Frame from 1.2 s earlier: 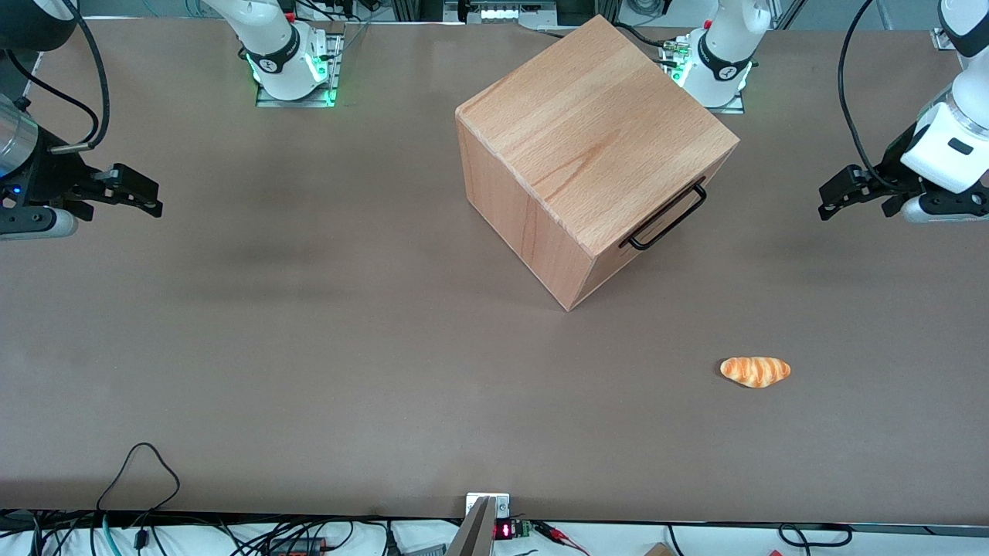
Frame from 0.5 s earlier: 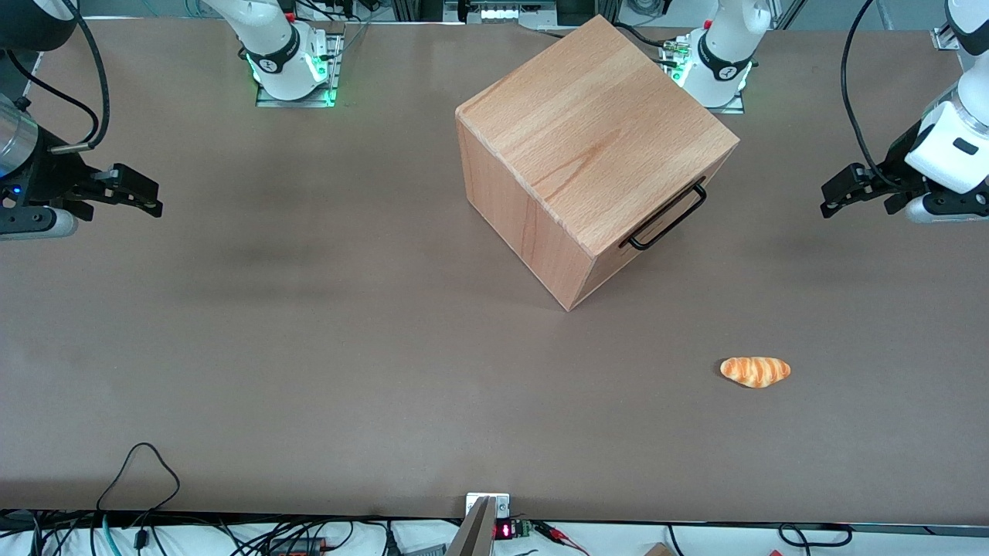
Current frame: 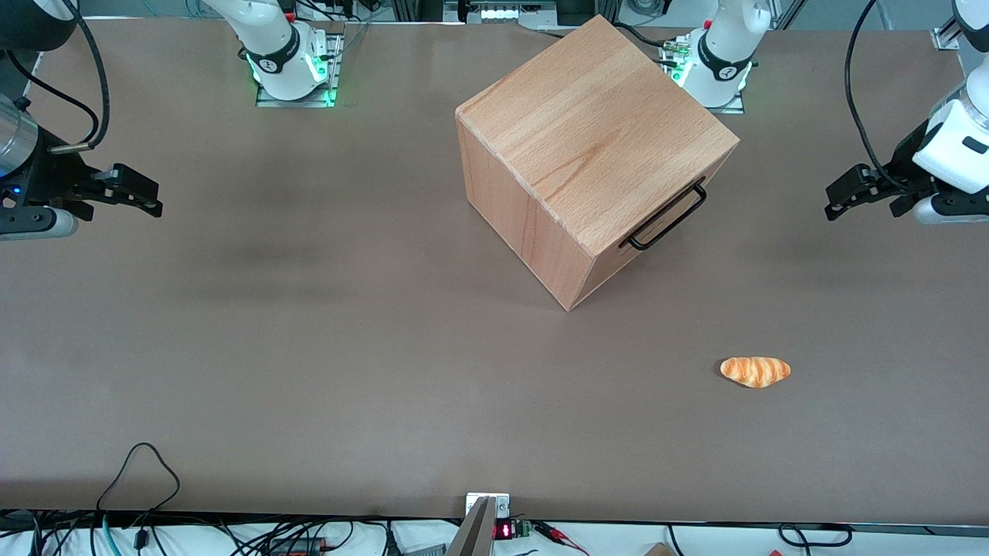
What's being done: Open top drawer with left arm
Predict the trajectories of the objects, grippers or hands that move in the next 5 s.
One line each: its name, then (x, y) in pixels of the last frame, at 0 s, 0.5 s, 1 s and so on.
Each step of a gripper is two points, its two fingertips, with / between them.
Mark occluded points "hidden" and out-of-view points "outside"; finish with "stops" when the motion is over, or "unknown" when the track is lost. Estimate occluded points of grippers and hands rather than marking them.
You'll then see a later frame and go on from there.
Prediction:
wooden top drawer with black handle: (606, 168) (606, 168) (606, 168) (606, 168) (606, 168) (606, 168) (606, 168) (607, 170) (612, 175) (625, 187) (656, 219)
gripper: (831, 213)/(892, 209) (840, 217)/(901, 212) (735, 216)/(792, 223) (686, 223)/(733, 241) (676, 217)/(717, 243) (669, 217)/(706, 247) (675, 220)/(711, 253) (674, 222)/(708, 254) (673, 230)/(708, 261) (687, 241)/(723, 270) (730, 266)/(770, 290)

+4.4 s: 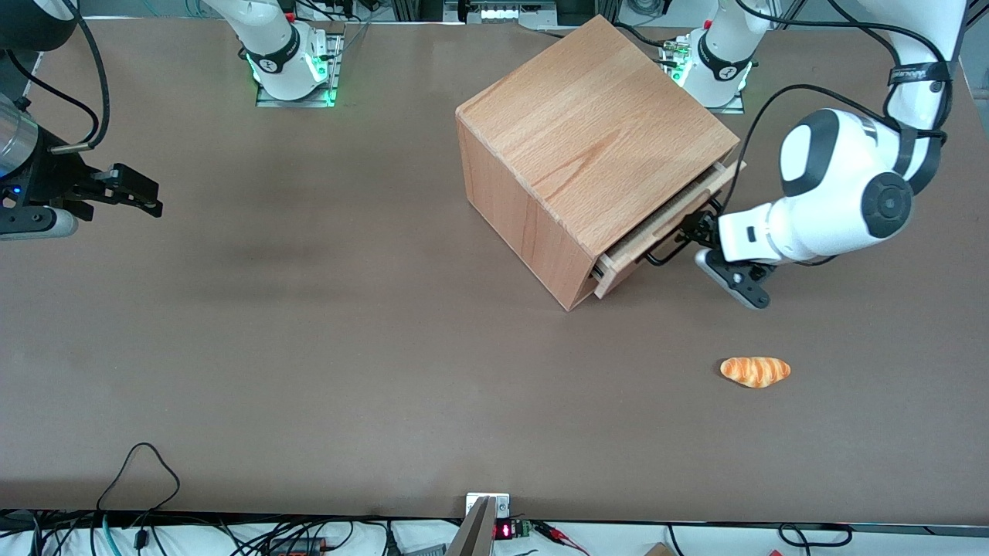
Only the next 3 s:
wooden top drawer with black handle: (621, 184) (653, 215) (678, 240) (685, 247) stops
gripper: (682, 238)/(718, 268) (726, 263)/(766, 288) (760, 281)/(804, 305) (771, 291)/(817, 310) (787, 269)/(837, 285) (838, 210)/(900, 220) (881, 177)/(948, 179)

